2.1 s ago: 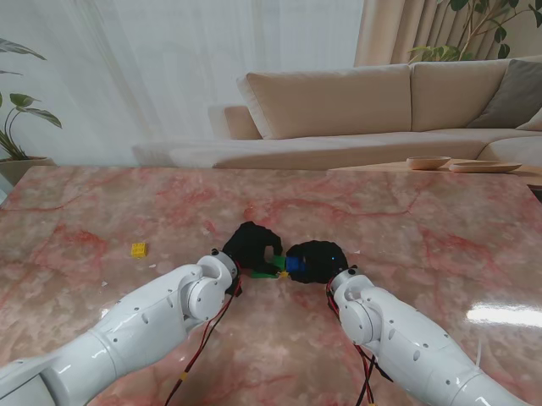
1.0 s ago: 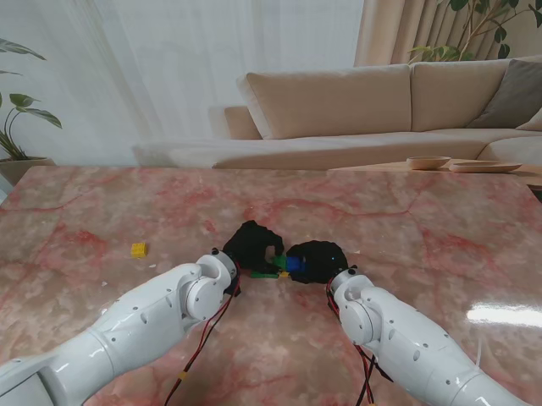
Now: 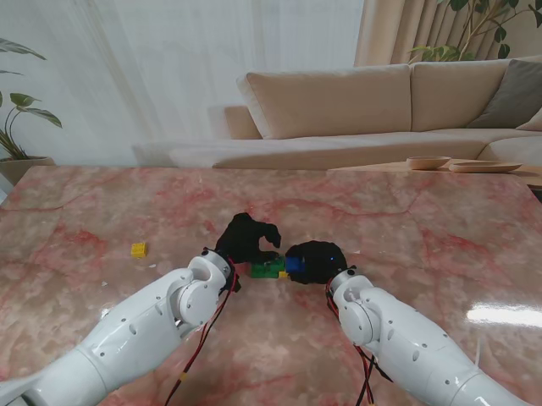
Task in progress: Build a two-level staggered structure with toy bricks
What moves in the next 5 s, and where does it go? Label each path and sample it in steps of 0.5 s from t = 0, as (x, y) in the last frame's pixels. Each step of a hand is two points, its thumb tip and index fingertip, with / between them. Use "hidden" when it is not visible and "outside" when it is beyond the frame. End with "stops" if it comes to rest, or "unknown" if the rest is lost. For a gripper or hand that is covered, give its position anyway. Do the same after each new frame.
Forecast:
left robot hand: (277, 255)/(277, 246) (273, 258)/(275, 250) (273, 261)/(277, 255) (275, 265)/(280, 260) (275, 267)/(280, 263) (274, 265)/(279, 261) (276, 265)/(281, 261) (276, 265)/(281, 261) (276, 259)/(280, 252) (275, 253)/(278, 241) (215, 244)/(218, 228)

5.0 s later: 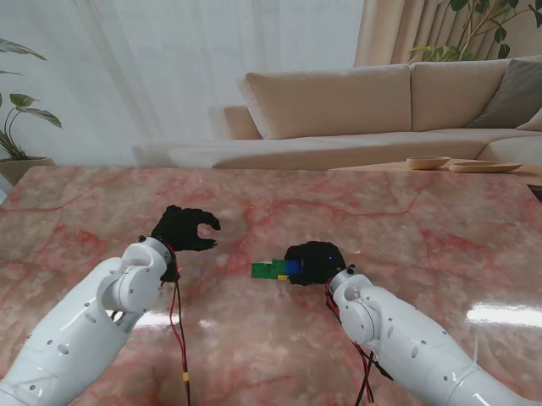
left robot hand: (215, 244)/(218, 228) (162, 258)/(170, 227) (137, 263)/(148, 228) (132, 265)/(147, 235) (131, 268)/(142, 241) (129, 270)/(139, 246) (124, 272)/(138, 250) (127, 271)/(138, 251) (129, 268)/(138, 251) (132, 266)/(137, 249) (135, 265)/(139, 248)

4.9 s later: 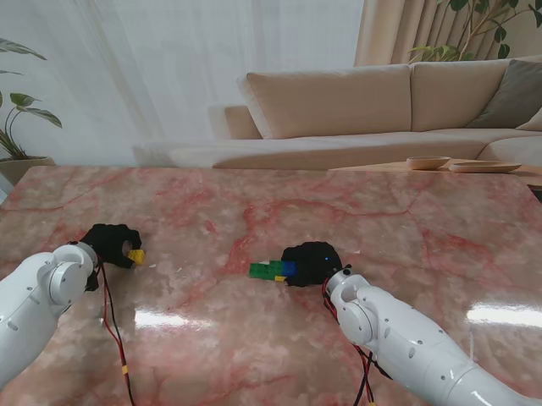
small yellow toy brick: (136, 256) (147, 260) (172, 255) (204, 252) (236, 251) (253, 254) (258, 260) (260, 264) stops
left robot hand: (133, 265)/(137, 248) (144, 269)/(148, 252) (170, 264)/(172, 247) (201, 261)/(203, 243) (234, 261)/(236, 243) (250, 264)/(253, 246) (255, 269)/(258, 251) (257, 271)/(260, 255) stops

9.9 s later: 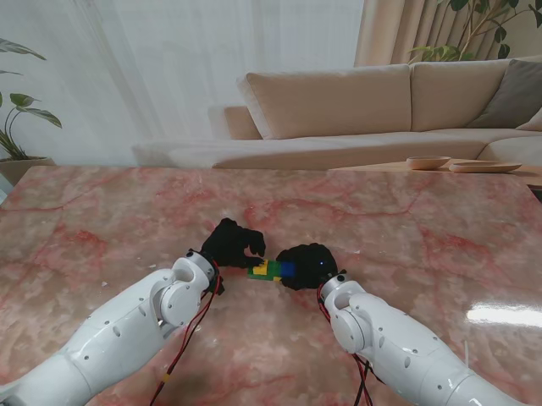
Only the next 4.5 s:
left robot hand: (262, 262)/(262, 255) (261, 264)/(262, 258) (259, 267)/(262, 261) (258, 267)/(261, 258) (256, 267)/(259, 250) (254, 268)/(257, 243) (245, 270)/(243, 239) (233, 268)/(228, 235) (225, 273)/(222, 240) (227, 270)/(225, 239)
right robot hand: (281, 280)/(277, 259) (281, 280)/(277, 259) (281, 280)/(277, 259) (282, 280)/(277, 259) (282, 281)/(277, 259) (283, 282)/(277, 259) (278, 283)/(277, 250) (283, 271)/(285, 233) (297, 258)/(296, 225) (307, 262)/(304, 228)

